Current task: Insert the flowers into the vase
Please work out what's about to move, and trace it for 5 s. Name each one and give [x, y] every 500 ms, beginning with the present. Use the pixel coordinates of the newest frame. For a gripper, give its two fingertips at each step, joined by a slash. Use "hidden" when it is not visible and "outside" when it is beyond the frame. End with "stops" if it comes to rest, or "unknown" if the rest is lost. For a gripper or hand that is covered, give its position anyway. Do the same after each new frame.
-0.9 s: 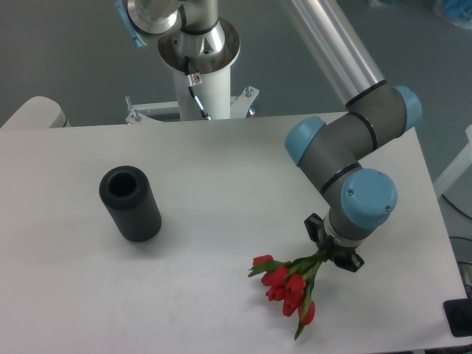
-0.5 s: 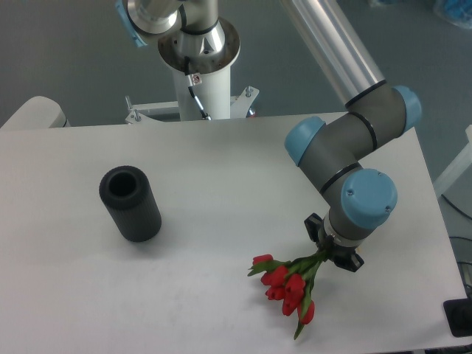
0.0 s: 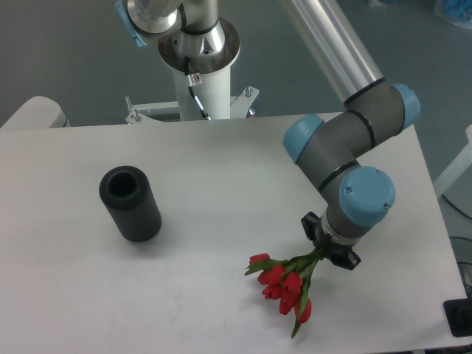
red tulip bouquet: [294, 280] [264, 278] [211, 293] [161, 297] [130, 252] [108, 196] [103, 148] [104, 130] [103, 128] [102, 129] [102, 135]
gripper: [320, 252]/[319, 250] [292, 251]/[291, 249] [237, 266]/[236, 264] [187, 273]/[185, 271] [150, 246]/[148, 244] [117, 200]/[115, 197] [108, 168]/[106, 165] [110, 155]/[108, 151] [109, 155]/[106, 150] [107, 158]/[104, 152] [111, 164]/[106, 155]

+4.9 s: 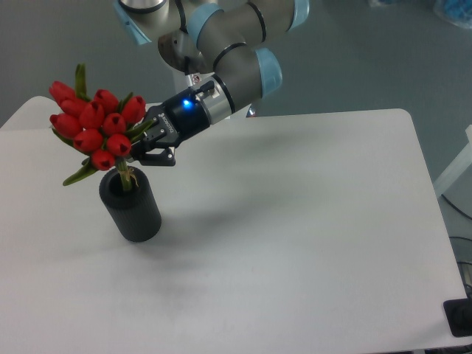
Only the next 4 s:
red tulip bouquet: [102, 133] [103, 151] [108, 166] [114, 176] [121, 172] [119, 171] [114, 154] [111, 151] [110, 150]
gripper: [111, 163]/[106, 155] [113, 178]/[105, 162] [118, 188]/[109, 172] [122, 195]/[110, 171] [143, 203]/[122, 166] [164, 204]/[140, 168] [182, 204]/[156, 169] [235, 207]/[204, 176] [309, 228]/[275, 200]

